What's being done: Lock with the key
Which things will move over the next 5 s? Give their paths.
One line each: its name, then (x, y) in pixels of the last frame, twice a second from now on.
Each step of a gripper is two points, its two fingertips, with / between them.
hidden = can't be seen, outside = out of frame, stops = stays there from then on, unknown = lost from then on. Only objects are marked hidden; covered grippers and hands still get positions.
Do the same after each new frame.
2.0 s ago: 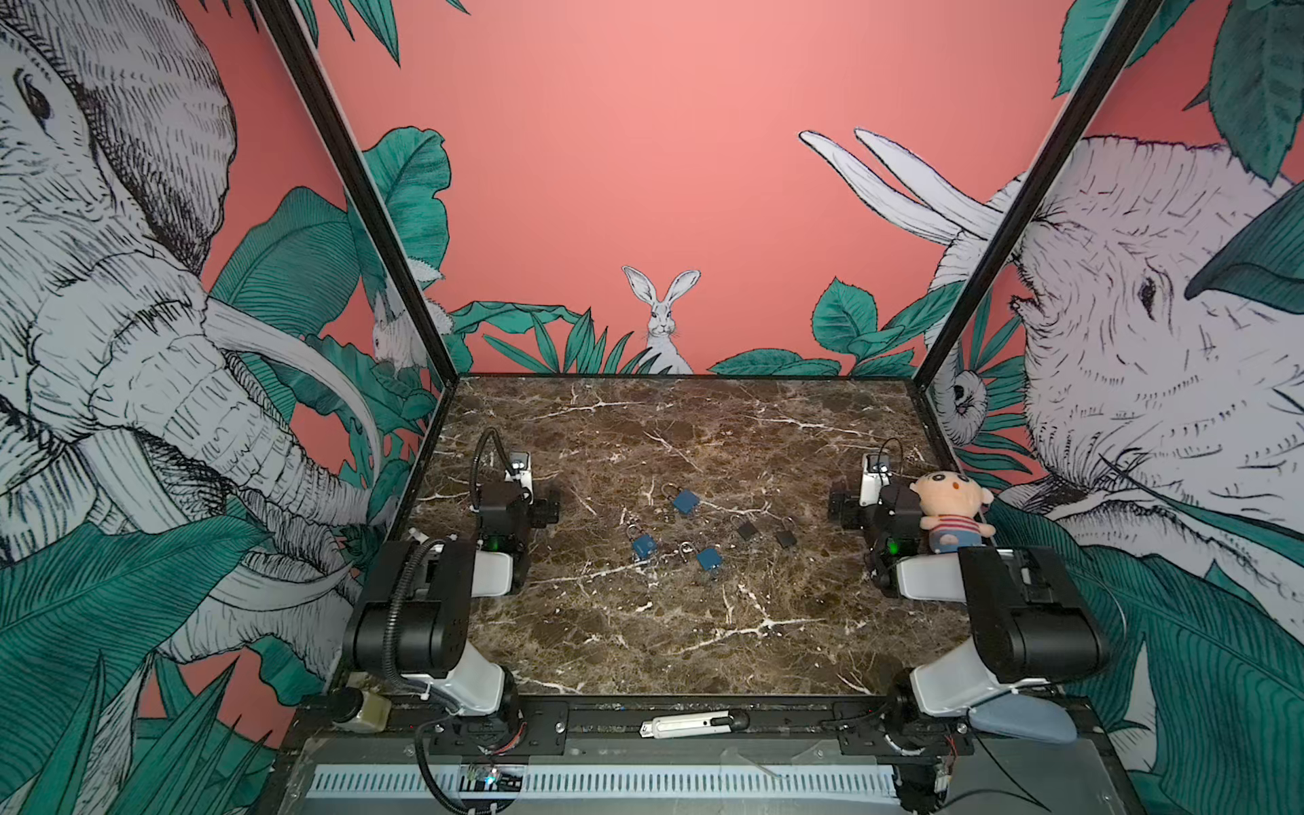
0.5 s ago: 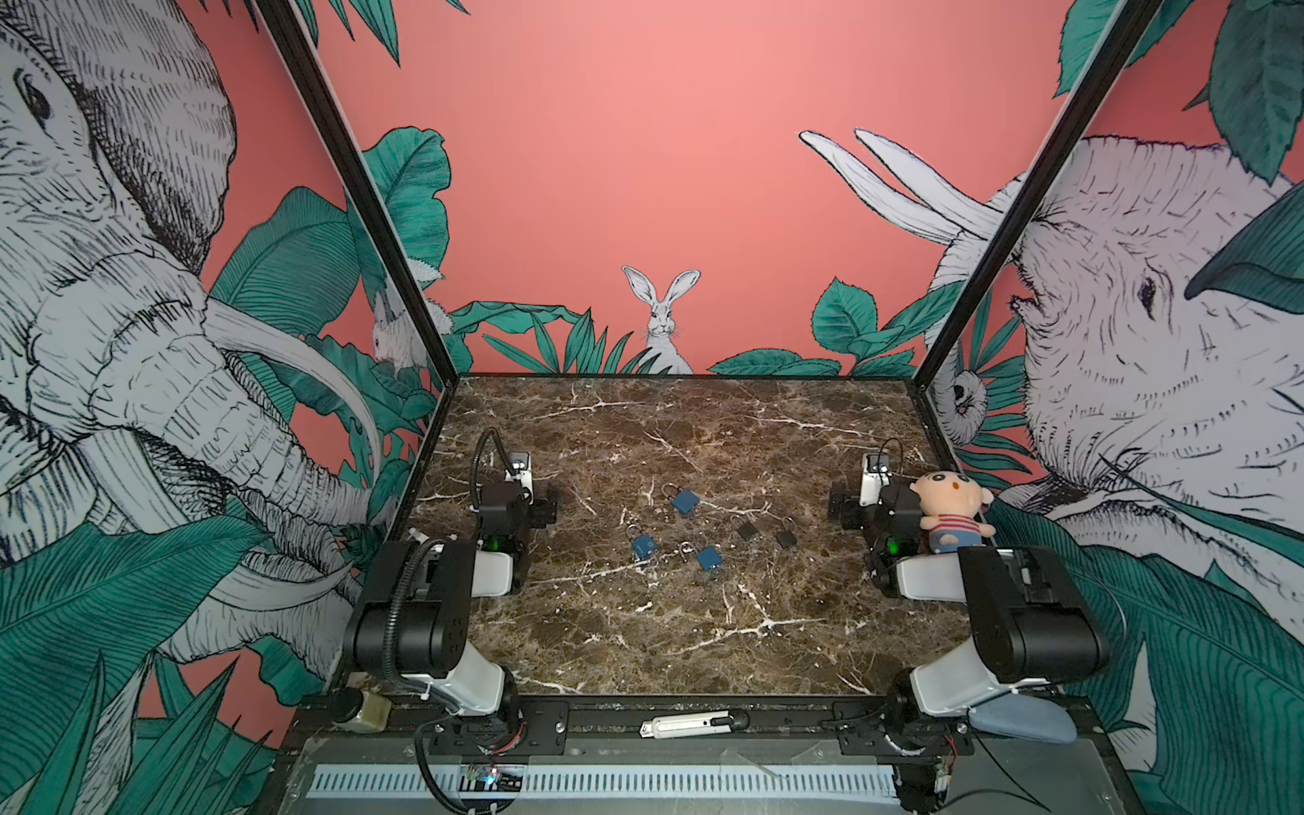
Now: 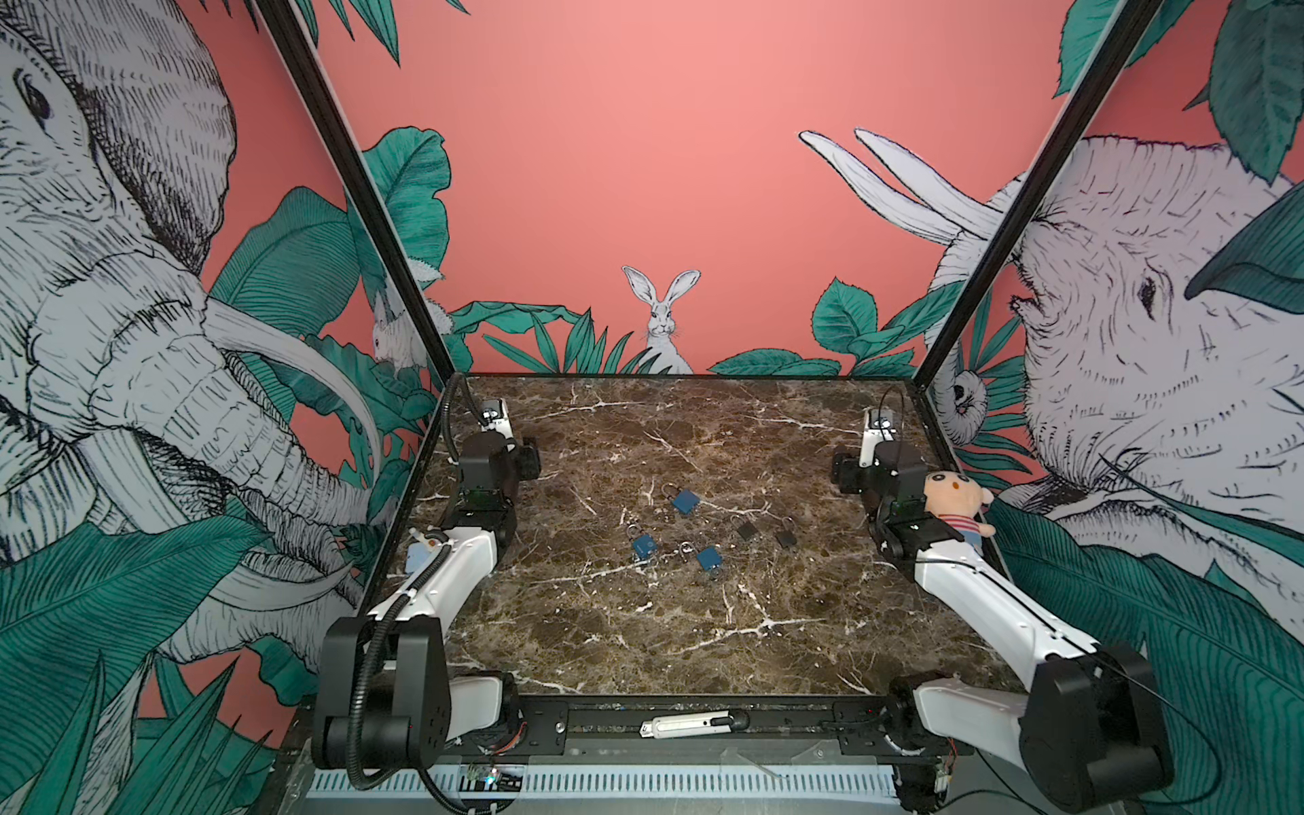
robot's left gripper: (496, 439)/(528, 435) (538, 472)/(567, 469) (553, 482)/(577, 479) (558, 485)/(581, 482) (560, 485)/(581, 482) (560, 485)/(581, 482) (561, 484)/(580, 482) (573, 477)/(590, 476) (626, 483)/(642, 486) (659, 490)/(672, 492) (691, 498)/(703, 498)
robot's right gripper: (839, 446)/(882, 447) (783, 522)/(807, 516) (773, 544)/(793, 539) (772, 546)/(791, 542) (770, 539)/(787, 536) (771, 539)/(786, 536) (772, 538)/(783, 536) (775, 538)/(786, 536) (764, 517)/(775, 513) (737, 528)/(747, 522) (712, 529)/(722, 521)

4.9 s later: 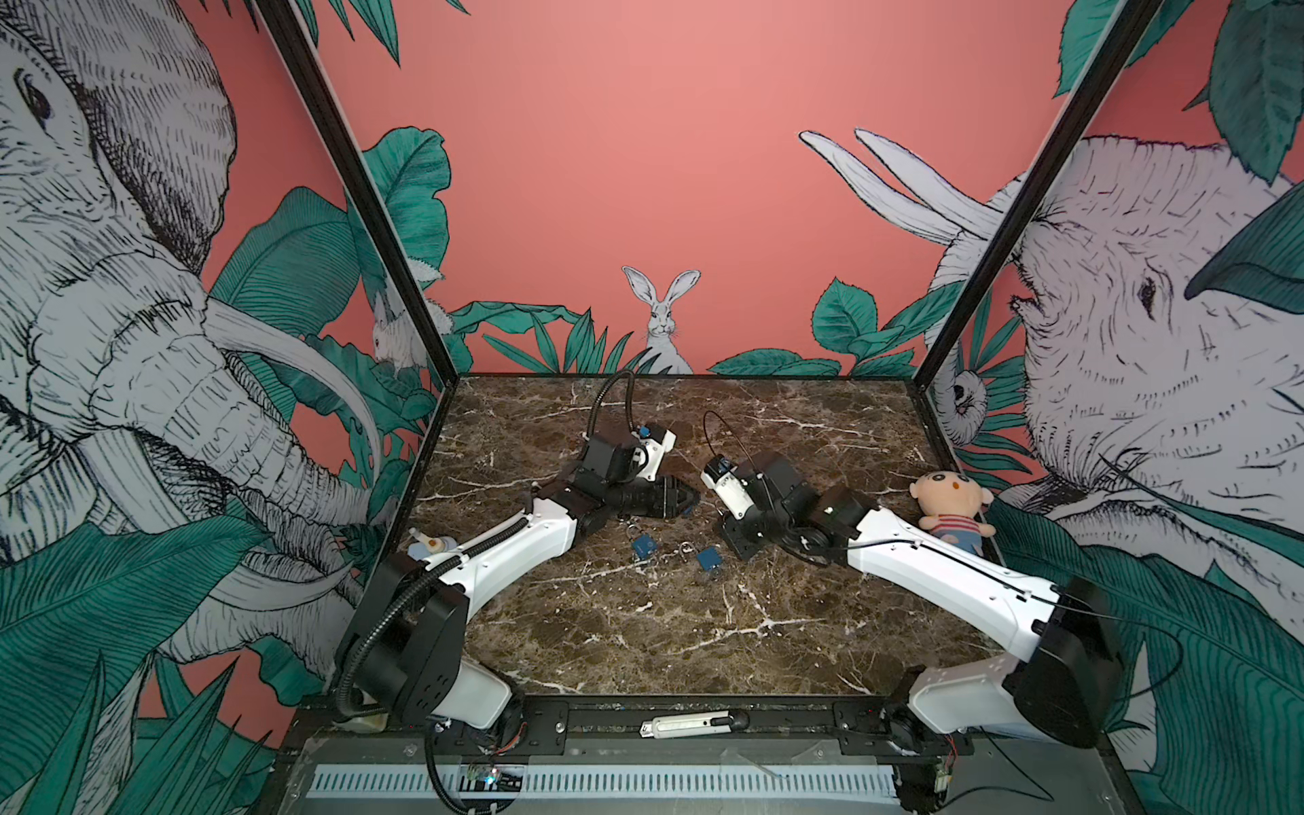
black padlock with key: hidden hidden hidden hidden hidden hidden hidden hidden (736, 522) (729, 507) (726, 495)
robot's left gripper: (687, 496)/(699, 497) (708, 504)/(718, 503) (710, 506)/(718, 506) (712, 507)/(717, 506) (717, 503)/(719, 502) (718, 502)/(720, 502) (718, 506)/(721, 506) (719, 509)/(719, 509) (718, 500)/(719, 499) (725, 472)/(727, 471) (726, 467)/(727, 467)
robot's right gripper: (715, 529)/(725, 522) (706, 533)/(716, 524) (706, 532)/(716, 524) (706, 531)/(715, 523) (706, 530)/(716, 522) (707, 529)/(716, 521) (707, 530)/(717, 522) (707, 518)/(707, 518) (735, 524)/(747, 517) (726, 510)/(738, 501) (725, 495)/(736, 487)

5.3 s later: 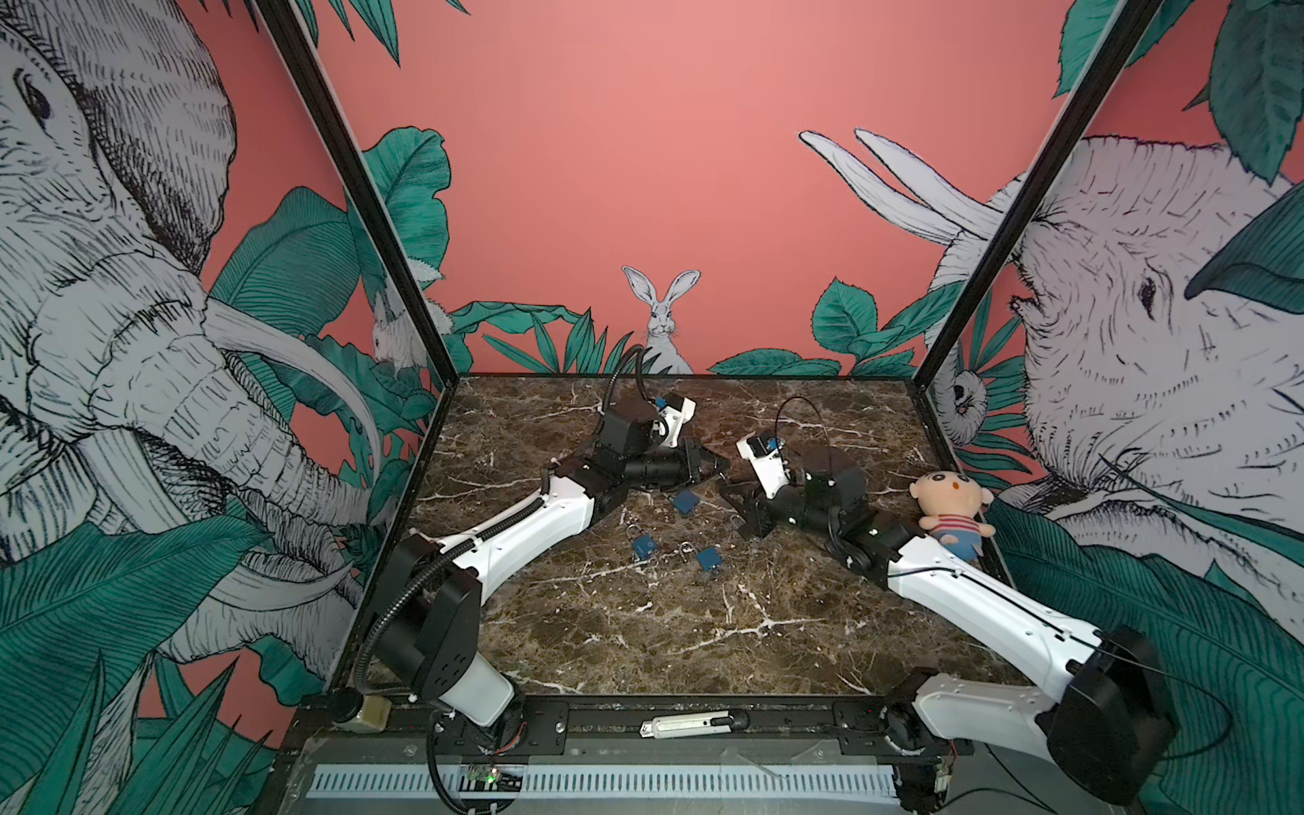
robot's left gripper: (727, 465)/(728, 464) (728, 465)/(729, 464) (692, 442)/(704, 439) (693, 450)/(699, 452) (710, 472)/(714, 474) (706, 488)/(709, 490) (684, 466)/(690, 468) (693, 470)/(698, 473) (694, 477)/(698, 479) stops
robot's right gripper: (720, 492)/(727, 485) (719, 490)/(723, 487) (727, 496)/(730, 494) (723, 528)/(725, 525) (716, 522)/(717, 519) (717, 513)/(719, 511) stops

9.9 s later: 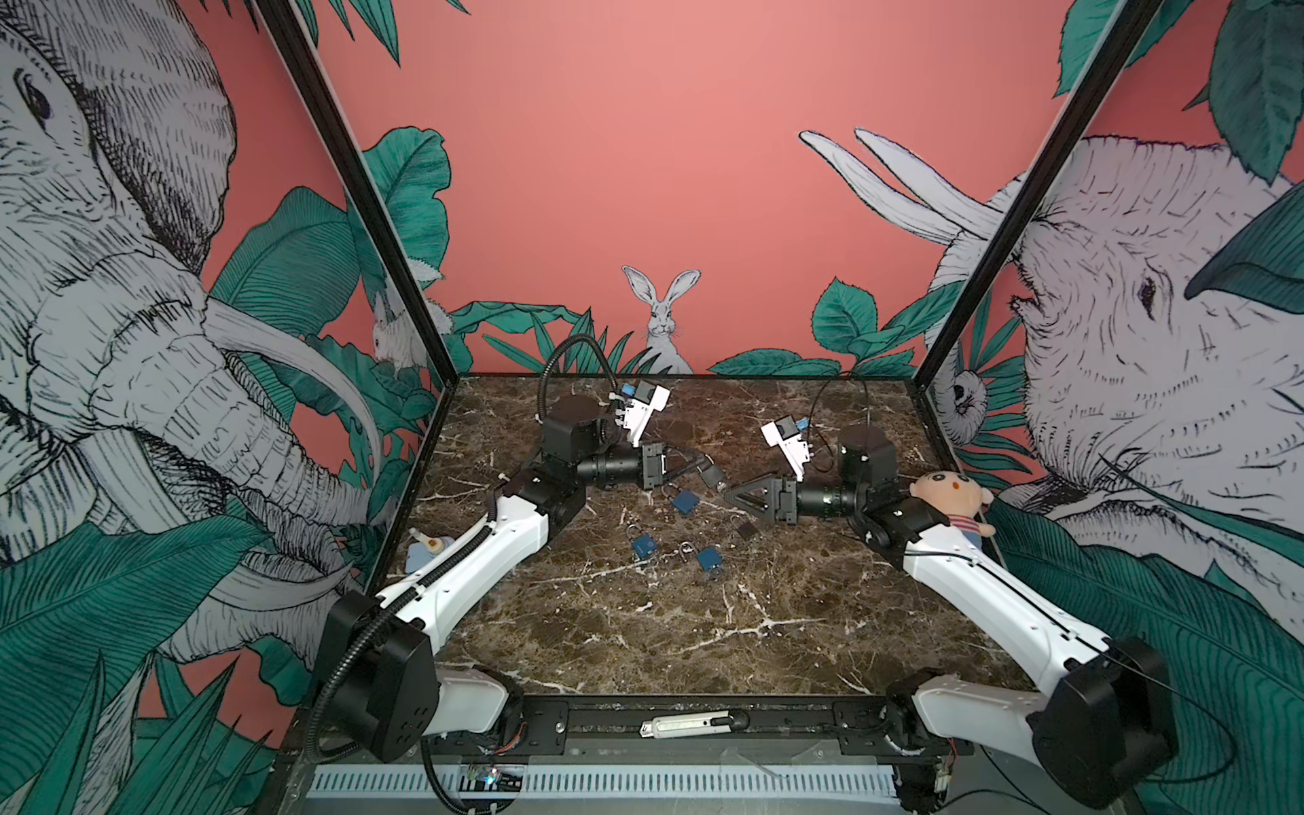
black padlock with key: (709, 471) (709, 470) (709, 469) (693, 444) (717, 483) (777, 526) (806, 543) stops
robot's left gripper: (703, 457)/(703, 457) (705, 457)/(706, 457) (703, 453)/(704, 453) (688, 429)/(688, 429) (720, 472)/(720, 473) (784, 517)/(785, 518) (813, 531)/(814, 531) (810, 541)/(812, 541) (800, 537)/(809, 539) (765, 514)/(774, 515) (746, 469)/(756, 470)
robot's right gripper: (727, 498)/(732, 493) (723, 492)/(725, 491) (723, 490)/(723, 490) (724, 501)/(724, 501) (773, 499)/(773, 499) (844, 527)/(844, 527) (847, 524)/(847, 524) (848, 523)/(848, 523) (845, 525)/(845, 525) (838, 538)/(838, 538) (827, 550)/(827, 550)

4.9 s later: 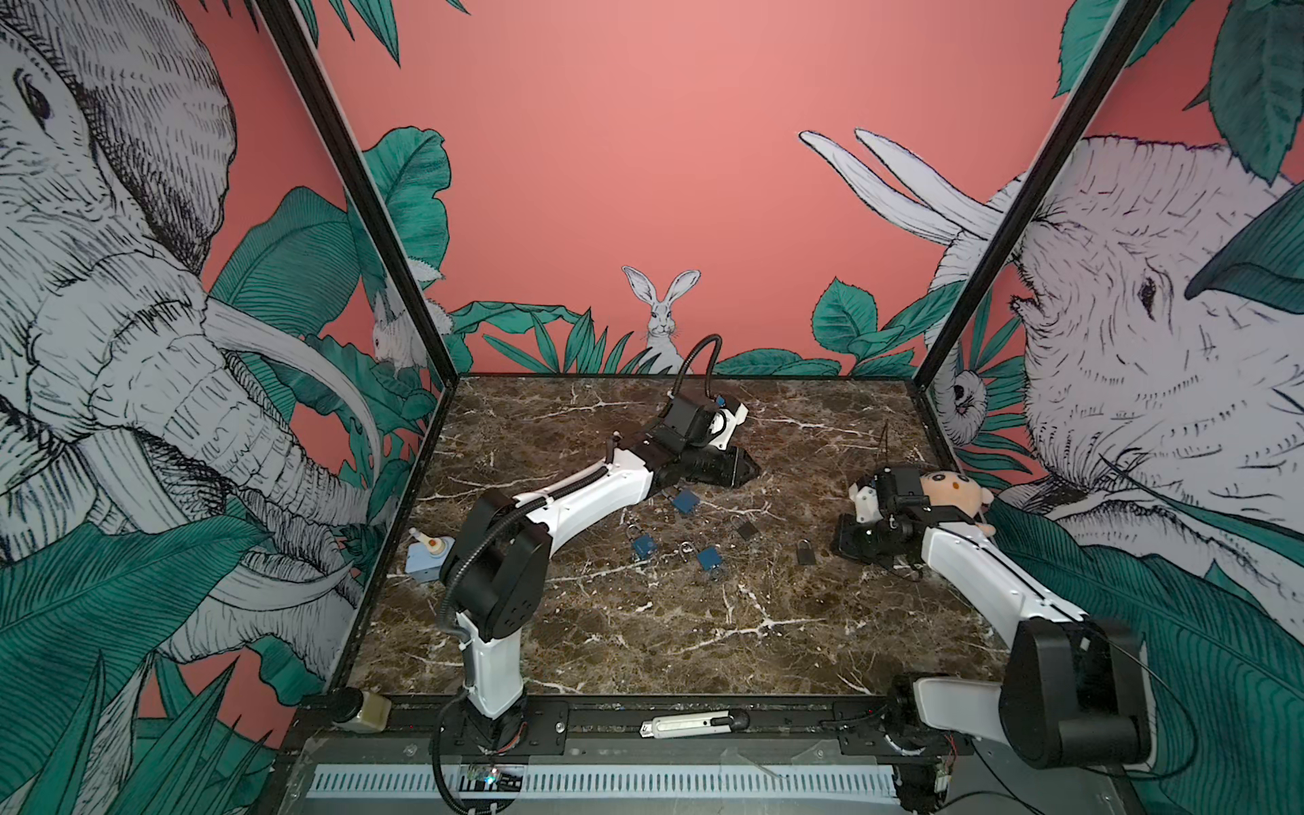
robot's left gripper: (750, 470)/(760, 472) (735, 474)/(746, 475) (736, 473)/(746, 474) (734, 472)/(744, 473) (699, 471)/(709, 471) (650, 485)/(660, 484) (639, 484)/(649, 483) (640, 487)/(649, 485) (640, 488)/(649, 486) (655, 491)/(663, 489) (690, 496)/(699, 495)
robot's right gripper: (831, 546)/(831, 546) (820, 557)/(820, 557) (819, 558)/(820, 558) (819, 553)/(826, 555) (775, 524)/(785, 523) (742, 531)/(757, 526) (741, 532)/(758, 524) (739, 534)/(755, 526) (740, 532)/(750, 526) (734, 516)/(745, 510) (705, 513)/(715, 506)

